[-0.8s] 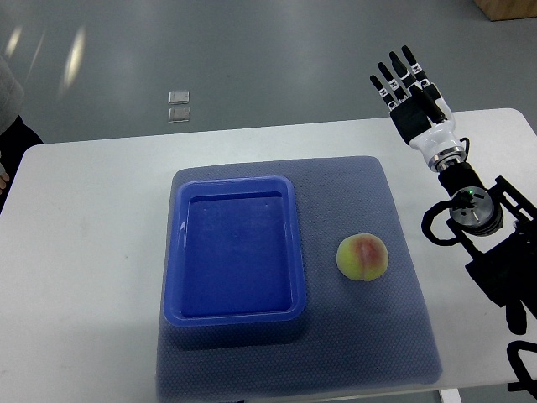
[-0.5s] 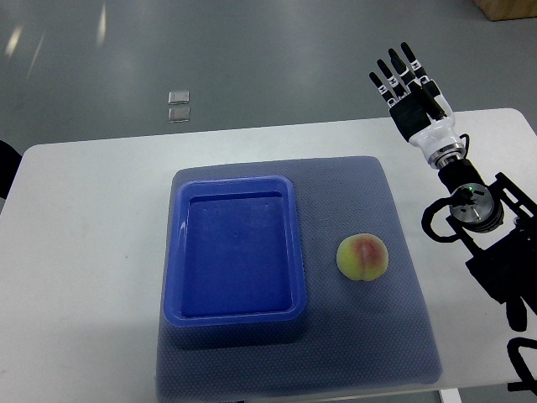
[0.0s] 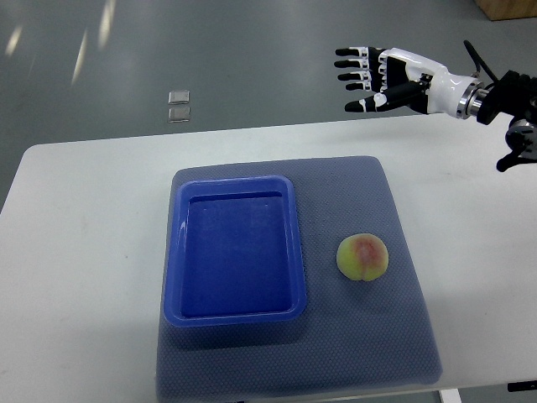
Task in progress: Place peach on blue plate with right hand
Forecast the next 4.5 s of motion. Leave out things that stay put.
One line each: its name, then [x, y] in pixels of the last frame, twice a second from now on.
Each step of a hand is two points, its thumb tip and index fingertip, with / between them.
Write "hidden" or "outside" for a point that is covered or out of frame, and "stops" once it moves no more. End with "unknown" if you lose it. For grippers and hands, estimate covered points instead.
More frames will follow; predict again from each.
yellow-red peach: [362, 257] [362, 257] [362, 257] [362, 257] [364, 259] [335, 203] [277, 190] [225, 236] [227, 240] [227, 240]
black and white robot hand: [347, 107]/[336, 52] [376, 217]/[327, 177] [384, 254]/[337, 215] [379, 274]/[336, 231] [372, 276]/[340, 242] [343, 221]/[310, 187] [285, 208]/[253, 174] [235, 250]/[204, 215] [268, 195]/[242, 150] [354, 80]/[341, 31]

